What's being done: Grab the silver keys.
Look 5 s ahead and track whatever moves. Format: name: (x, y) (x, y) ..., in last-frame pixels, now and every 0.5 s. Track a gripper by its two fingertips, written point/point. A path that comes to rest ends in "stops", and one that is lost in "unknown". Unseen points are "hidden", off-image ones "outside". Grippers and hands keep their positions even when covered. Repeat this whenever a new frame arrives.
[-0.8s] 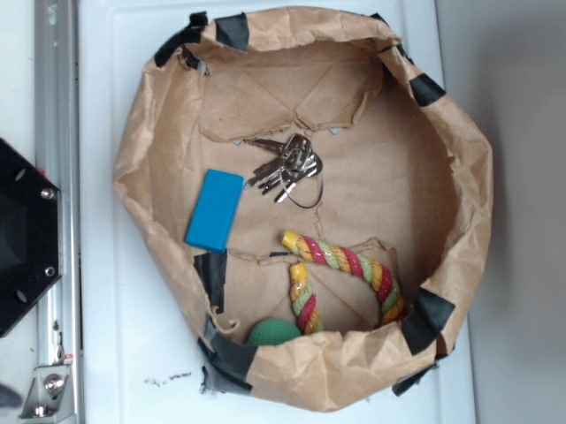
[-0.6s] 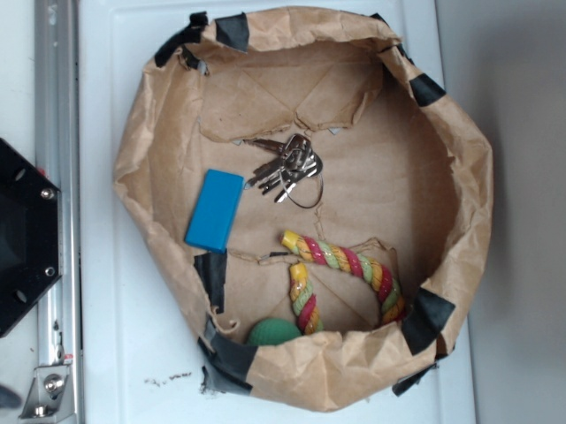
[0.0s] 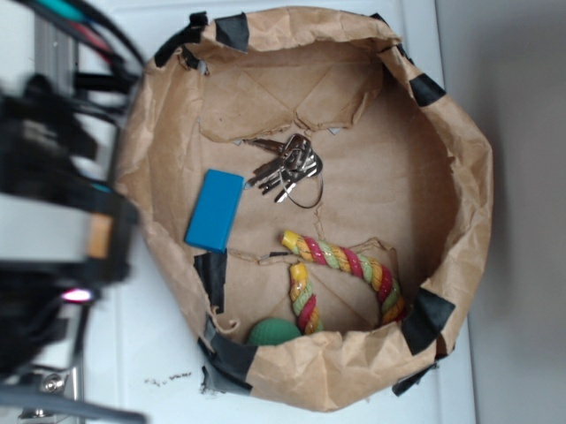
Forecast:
black robot gripper: (111, 181)/(40, 322) (228, 168)/(143, 315) (299, 159)/(205, 309) (299, 159)/(205, 309) (331, 143)/(268, 292) (323, 116)/(287, 260) (312, 113)/(280, 244) (297, 129)/(265, 252) (289, 141)/(258, 251) (290, 145)/(262, 248) (290, 147)/(269, 240)

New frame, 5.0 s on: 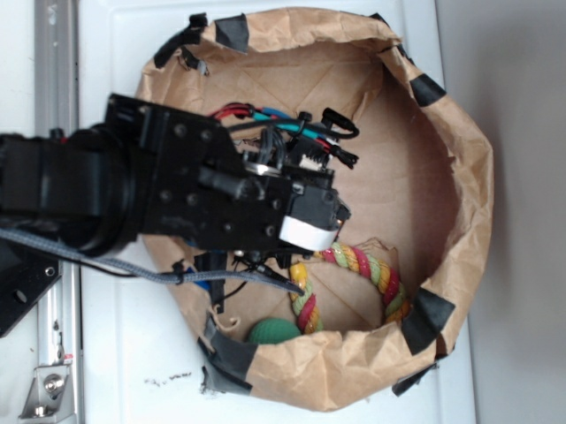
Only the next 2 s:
black robot gripper: (290, 147)/(269, 240) (291, 154)/(278, 217) (294, 162)/(287, 196) (333, 180)/(328, 201) (370, 170)/(366, 192)

